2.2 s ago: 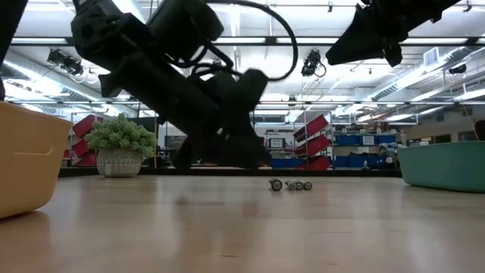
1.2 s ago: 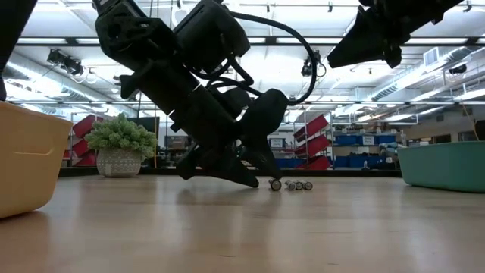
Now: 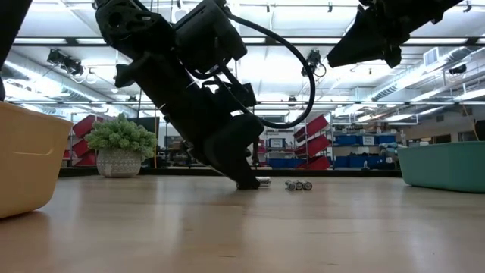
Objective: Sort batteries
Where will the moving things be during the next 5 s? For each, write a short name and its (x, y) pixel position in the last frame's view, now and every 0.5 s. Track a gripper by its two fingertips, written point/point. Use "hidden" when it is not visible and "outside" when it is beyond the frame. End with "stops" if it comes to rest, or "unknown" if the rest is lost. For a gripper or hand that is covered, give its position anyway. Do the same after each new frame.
silver and black battery: (255, 182) (252, 182) (264, 168) (302, 95) (315, 60) (316, 53) (318, 51) (319, 48) (321, 45) (344, 59) (418, 105)
robot's left gripper: (240, 203)/(241, 204) (244, 190)/(245, 190) (256, 170)/(257, 171) (294, 101)/(295, 101) (305, 71)/(306, 70) (311, 54)/(312, 53) (309, 59)/(310, 59) (310, 54)/(312, 54) (306, 61)/(312, 58) (285, 101)/(293, 101) (287, 97)/(296, 97)
robot's right gripper: (328, 61)/(330, 64) (330, 60)/(331, 63) (336, 56)/(337, 60) (330, 61)/(329, 63) (320, 50)/(319, 52) (320, 48)/(319, 51) (318, 46)/(318, 49) (318, 47)/(317, 48) (317, 48)/(317, 49) (344, 44)/(344, 46) (426, 104)/(425, 107)

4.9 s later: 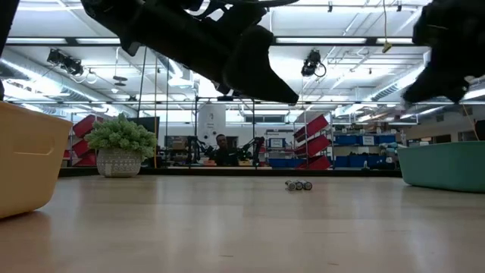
silver and black battery: (407, 104) (464, 111) (440, 138) hidden hidden hidden hidden hidden hidden hidden hidden
robot's left gripper: (286, 99)/(294, 99) (289, 93)/(298, 92) (289, 93)/(298, 92) (282, 113)/(290, 111) (280, 148)/(288, 148) (280, 168)/(291, 168) (278, 183)/(290, 183) (281, 184)/(294, 183) (282, 190)/(296, 189) (277, 193)/(291, 192) (275, 194)/(289, 194)
robot's right gripper: (403, 98)/(403, 101) (465, 104)/(465, 106) (441, 131)/(444, 132) (433, 137)/(437, 138) (421, 133)/(426, 134) (418, 132)/(423, 133) (416, 132)/(422, 133) (416, 132)/(421, 133) (415, 131)/(420, 133) (412, 130)/(417, 132) (409, 128)/(415, 130)

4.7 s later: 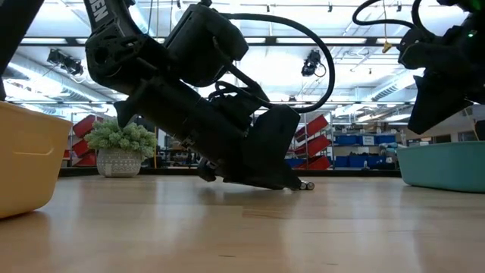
slim silver and black battery: (293, 185) (293, 185) (293, 185) (293, 185) (293, 185) (293, 185) (292, 185) (290, 184) (287, 184) (284, 183) (282, 182)
robot's left gripper: (276, 195)/(290, 194) (273, 193)/(287, 193) (269, 198)/(281, 200) (274, 195)/(287, 196) (277, 194)/(293, 193) (276, 189)/(294, 188) (273, 188)/(291, 185) (266, 191)/(284, 191) (270, 184)/(284, 190) (274, 182)/(287, 188) (269, 184)/(276, 187)

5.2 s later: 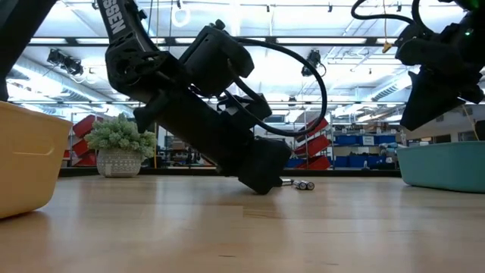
slim silver and black battery: (281, 182) (276, 182) (278, 182) (281, 182) (282, 182) (285, 162) (288, 136) (315, 73) hidden hidden hidden
robot's left gripper: (268, 186)/(273, 188) (270, 189)/(270, 189) (262, 172)/(264, 172) (275, 163)/(289, 162) (268, 185)/(282, 186) (273, 189)/(276, 191) (276, 177)/(276, 177) (306, 88)/(306, 88) outside outside outside
robot's right gripper: (404, 126)/(409, 128) (403, 125)/(408, 127) (402, 124)/(407, 127) (400, 123)/(405, 126) (398, 122)/(403, 125) (398, 122)/(403, 125) (378, 103)/(382, 106) (361, 17)/(359, 23) outside outside outside

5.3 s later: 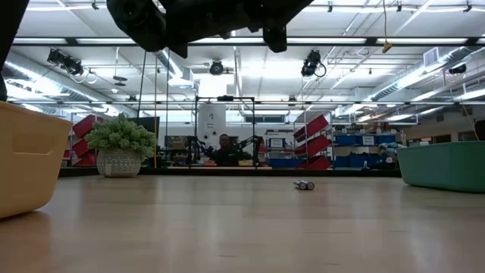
slim silver and black battery: (301, 185) (301, 185) (301, 185) (301, 185) (301, 185) (301, 185) (301, 185) (301, 185) (311, 185) (324, 186) (334, 186)
slim silver and black battery: (309, 185) (309, 185) (309, 185) (309, 185) (309, 185) (309, 185) (309, 185) (309, 185) (351, 186) (404, 186) (435, 187)
robot's left gripper: outside (330, 23)/(330, 10) (324, 57)/(327, 47) (326, 46)/(329, 35) (318, 72)/(322, 63) (278, 160)/(284, 160) (281, 172)/(289, 170) (288, 176)/(297, 173) (286, 185)/(295, 181) (302, 170)/(311, 164) (311, 165)/(319, 158)
robot's right gripper: outside outside outside (449, 113)/(449, 114) (445, 128)/(448, 130) (409, 102)/(412, 107) (404, 110)/(406, 114) (401, 113)/(404, 117) (401, 112)/(403, 116) (392, 100)/(392, 105) (369, 122)/(368, 124)

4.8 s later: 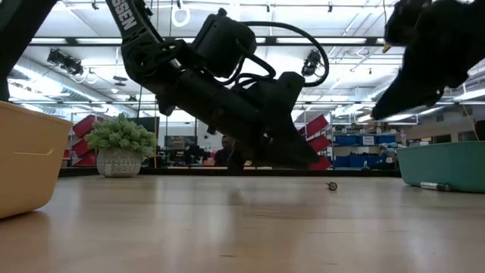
slim silver and black battery: (332, 186) (337, 186) (333, 186) (336, 186) hidden hidden (333, 186) (333, 186) (353, 170) (401, 138) (467, 114)
robot's left gripper: (307, 165)/(316, 159) (307, 133)/(314, 125) (247, 120)/(254, 120) (212, 125)/(217, 127) (214, 123)/(220, 125) (216, 122)/(222, 124) stops
robot's right gripper: (375, 112)/(375, 116) (357, 129)/(353, 128) (341, 162)/(336, 156) (337, 181)/(331, 171) (339, 193)/(333, 182) (341, 195)/(333, 187) (341, 194)/(335, 189) (341, 194)/(336, 189) (358, 179)/(350, 175) (410, 124)/(398, 127) outside/(466, 115)

